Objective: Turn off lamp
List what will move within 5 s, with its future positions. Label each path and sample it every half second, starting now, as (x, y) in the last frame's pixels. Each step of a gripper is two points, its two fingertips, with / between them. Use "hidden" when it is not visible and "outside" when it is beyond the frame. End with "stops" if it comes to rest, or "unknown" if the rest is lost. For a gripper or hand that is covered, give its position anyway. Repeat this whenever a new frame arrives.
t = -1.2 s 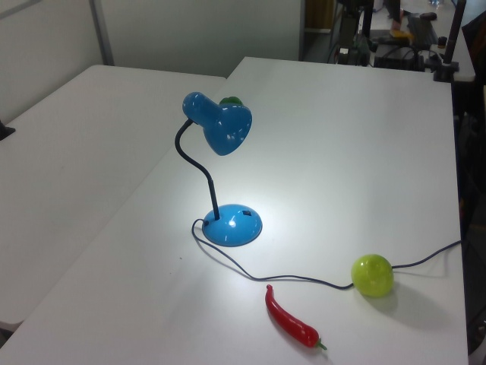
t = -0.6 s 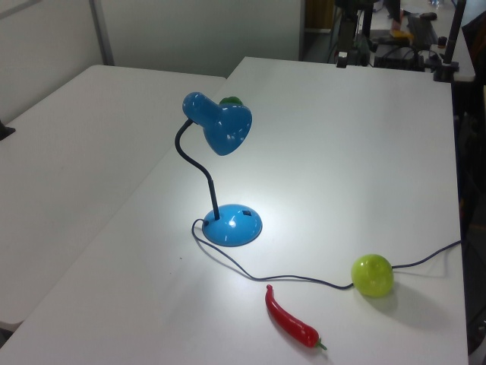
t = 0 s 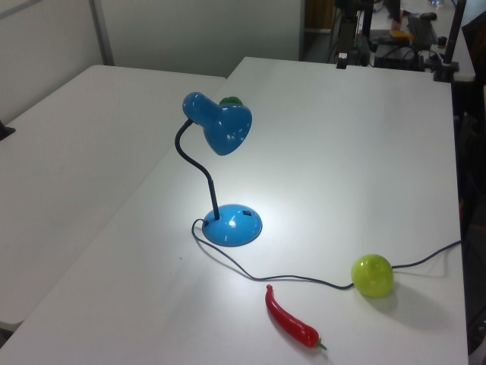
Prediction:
gripper: (344, 55)/(341, 68) (341, 65)/(339, 72) (339, 74)/(338, 75) (340, 90)/(340, 90) (345, 108)/(345, 108) (317, 135)/(317, 135) (288, 163)/(288, 163) (268, 180)/(268, 180) (254, 196)/(254, 196) (249, 201)/(249, 201) (249, 208)/(248, 208)

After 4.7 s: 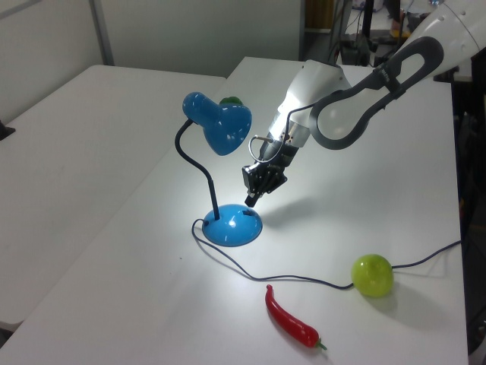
gripper: (249, 206)/(248, 206) (248, 208)/(248, 208) (249, 212)/(248, 212) (249, 213)/(249, 213) (249, 213)/(249, 213) (249, 213)/(249, 213) (249, 214)/(249, 214) (249, 214)/(249, 214) (256, 208)/(256, 208) (280, 186)/(273, 187) (328, 147)/(308, 156)

